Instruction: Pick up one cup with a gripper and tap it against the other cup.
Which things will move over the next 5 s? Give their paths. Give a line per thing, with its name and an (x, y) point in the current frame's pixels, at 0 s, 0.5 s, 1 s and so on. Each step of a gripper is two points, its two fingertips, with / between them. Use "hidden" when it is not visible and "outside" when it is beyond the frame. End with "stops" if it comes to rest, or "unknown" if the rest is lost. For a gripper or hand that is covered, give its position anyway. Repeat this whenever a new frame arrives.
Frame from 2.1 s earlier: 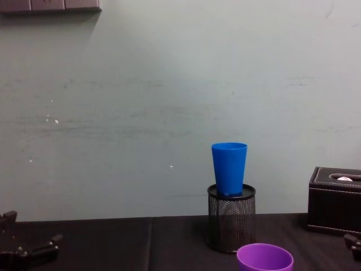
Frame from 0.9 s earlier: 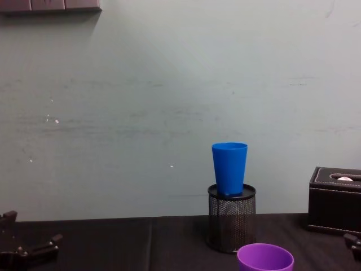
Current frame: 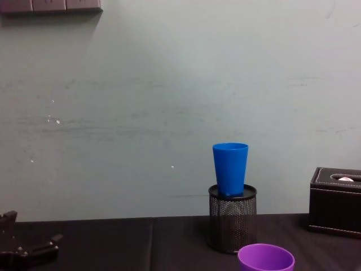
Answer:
purple plastic cup: (265, 269) (265, 269) (265, 269) (265, 269) (265, 269) (264, 269) (264, 269) (264, 269) (264, 269) (264, 269) (264, 256)
robot's right gripper: outside outside outside/(288, 261) outside/(277, 253) outside/(271, 252) outside/(267, 254) outside/(267, 255) outside/(267, 255) outside/(267, 255) outside/(267, 255) (246, 267)/(267, 248)

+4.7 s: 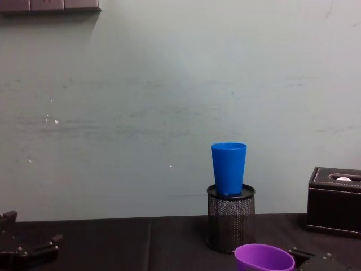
purple plastic cup: (264, 269) (265, 248) (265, 222) (264, 204) (261, 205) (262, 204) (262, 204) (262, 204) (262, 204) (262, 204) (259, 200)
robot's right gripper: outside/(267, 255) (246, 249)/(267, 233) (247, 198)/(268, 182) (243, 187)/(264, 173) (242, 188)/(263, 173) (243, 187)/(263, 173) (243, 187)/(263, 173) (243, 188)/(263, 173) (243, 188)/(263, 173) (243, 188)/(263, 173) (240, 183)/(261, 170)

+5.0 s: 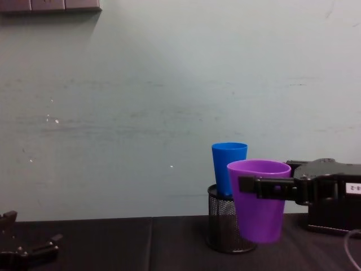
purple plastic cup: (259, 200) (250, 191) (249, 185) (250, 181) (250, 178) stops
robot's right gripper: (240, 183)/(261, 170) (230, 174)/(252, 165) (232, 170)/(255, 162) (235, 166)/(258, 160) (235, 162)/(257, 157) stops

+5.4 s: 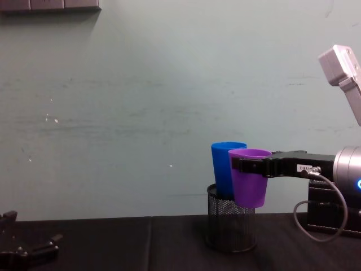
purple plastic cup: (250, 177) (250, 177) (250, 177) (244, 176) (243, 176) (244, 175) (244, 172) (243, 169) stops
robot's right gripper: (234, 163)/(257, 157) (234, 163)/(257, 157) (234, 163)/(257, 157) (228, 162)/(250, 156) (227, 162)/(250, 156) (228, 161)/(251, 156) (229, 157)/(251, 152) (227, 154)/(250, 149) stops

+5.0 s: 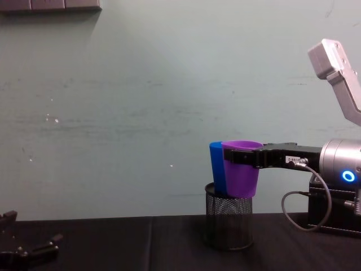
purple plastic cup: (241, 168) (241, 168) (241, 168) (241, 168) (241, 168) (241, 168) (241, 168) (239, 165) (241, 172) (250, 195) (258, 218)
robot's right gripper: (227, 154)/(249, 149) (227, 154)/(249, 149) (227, 154)/(249, 149) (227, 154)/(249, 149) (227, 154)/(249, 149) (227, 154)/(249, 149) (227, 154)/(249, 149) (227, 154)/(249, 149) (224, 153)/(246, 147) (241, 178)/(262, 168) (239, 203)/(260, 188)

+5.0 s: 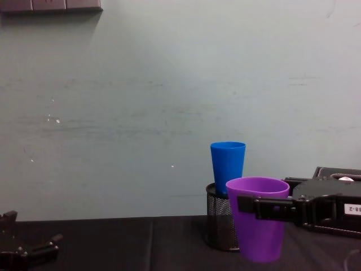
purple plastic cup: (258, 218) (258, 217) (258, 217) (258, 217) (257, 216) (260, 228) (269, 259) (266, 266) (266, 268) stops
robot's right gripper: (239, 203)/(260, 188) (240, 202)/(260, 187) (240, 202)/(261, 187) (240, 202)/(261, 187) (240, 202)/(260, 187) (242, 216)/(263, 201) (251, 253)/(272, 236) (249, 270)/(269, 251) outside/(269, 256) stops

